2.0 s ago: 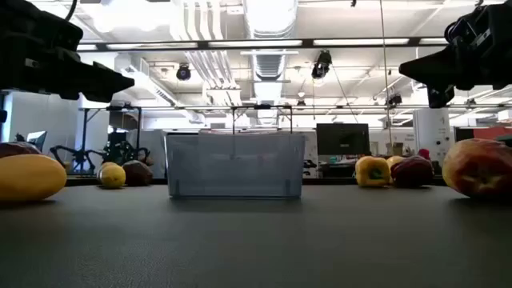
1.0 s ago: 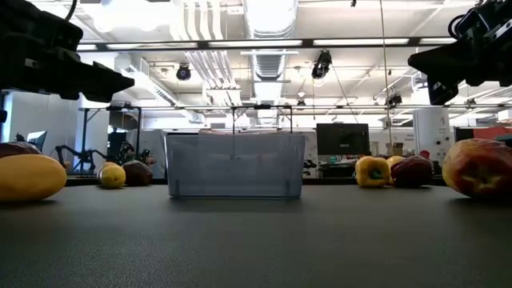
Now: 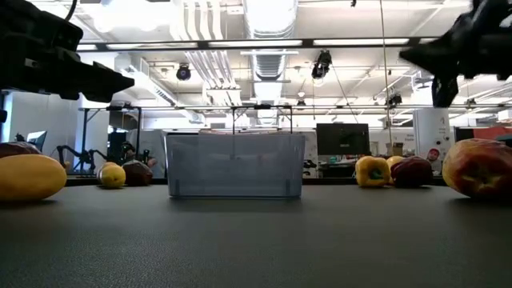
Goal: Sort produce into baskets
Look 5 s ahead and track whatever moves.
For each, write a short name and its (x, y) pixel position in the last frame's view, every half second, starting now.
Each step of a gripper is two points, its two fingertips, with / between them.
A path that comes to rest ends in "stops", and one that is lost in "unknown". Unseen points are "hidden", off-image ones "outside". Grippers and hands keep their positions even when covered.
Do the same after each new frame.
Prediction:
yellow bell pepper: (373, 171) (373, 171) (373, 171) (373, 171) (373, 171) (371, 171) (368, 171) (357, 156) (334, 106) hidden hidden
right gripper: (399, 55)/(402, 53) (381, 73)/(384, 72) (362, 90)/(366, 90) (349, 121)/(369, 121) (346, 150)/(382, 148) (351, 170)/(386, 165) (351, 178)/(383, 172) (341, 164)/(373, 159) (314, 109)/(352, 106) outside outside

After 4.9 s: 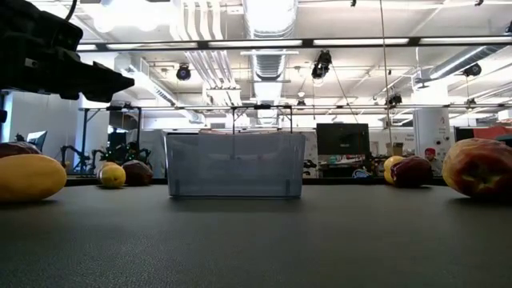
yellow bell pepper: (398, 170) (398, 170) (398, 170) (398, 170) (398, 170) (398, 170) (398, 170) (398, 170) (398, 170) (395, 170) (378, 170)
right gripper: outside outside outside outside outside (357, 97)/(391, 95) (375, 140)/(401, 133) (380, 161)/(406, 154) (379, 165)/(408, 158) (379, 171)/(410, 165) (362, 174)/(395, 171)

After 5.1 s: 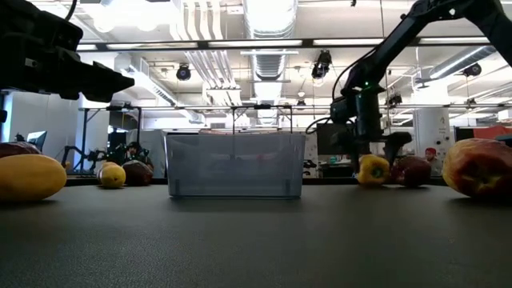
yellow bell pepper: (373, 170) (353, 167) (311, 92) (460, 18) hidden hidden hidden hidden hidden hidden hidden
right gripper: (357, 174)/(390, 172) (338, 171)/(370, 168) (291, 93)/(324, 97) outside outside outside outside outside outside outside (442, 84)/(479, 91)

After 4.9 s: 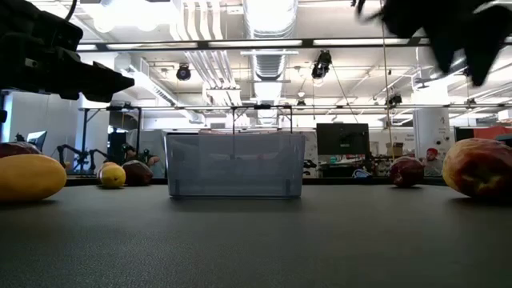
red and yellow apple: (480, 169) (480, 169) (471, 168) (405, 136) (340, 105) (290, 131) (264, 161) (274, 168) (288, 167) stops
clear plastic bin: (234, 165) (234, 165) (234, 165) (234, 165) (234, 165) (237, 165) (240, 165) (252, 165) (266, 165) stops
right gripper: (446, 74)/(478, 86) (426, 126)/(483, 114) (439, 174)/(509, 162) (380, 138)/(436, 134) (321, 102)/(364, 105) (274, 135)/(308, 135) (251, 168)/(281, 164) (270, 166)/(300, 162) (300, 139)/(329, 136) (334, 123)/(366, 120) (374, 152)/(408, 153)

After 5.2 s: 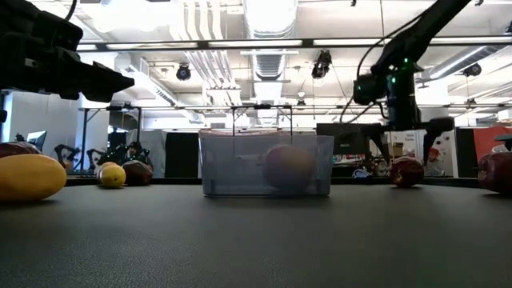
dark red apple: (407, 171) (379, 160) (311, 125) (246, 114) (244, 146) (248, 164) (246, 165) (239, 166) stops
red and yellow apple: (289, 167) (289, 167) (289, 167) (293, 167) stops
right gripper: (390, 164)/(425, 166) (360, 162)/(396, 165) (293, 124)/(326, 134) (225, 113)/(260, 126) (224, 143)/(261, 147) (238, 132)/(273, 136) (297, 101)/(325, 105) (408, 109)/(429, 105) (487, 138)/(510, 136) (497, 156)/(510, 151) (496, 174)/(510, 168)

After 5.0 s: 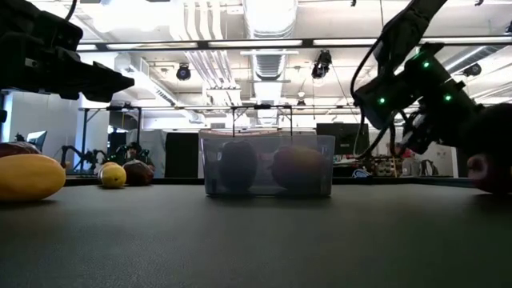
dark red apple: (494, 172) hidden hidden hidden hidden hidden hidden (395, 134) (281, 104) (254, 136) (258, 152)
right gripper: (496, 174)/(510, 168) (500, 178)/(510, 171) (502, 180)/(510, 172) (500, 180)/(510, 172) (492, 181)/(510, 175) (492, 181)/(510, 175) (475, 175)/(496, 168) (382, 130)/(407, 129) (267, 92)/(296, 100) (237, 126)/(270, 127) (242, 138)/(276, 138)

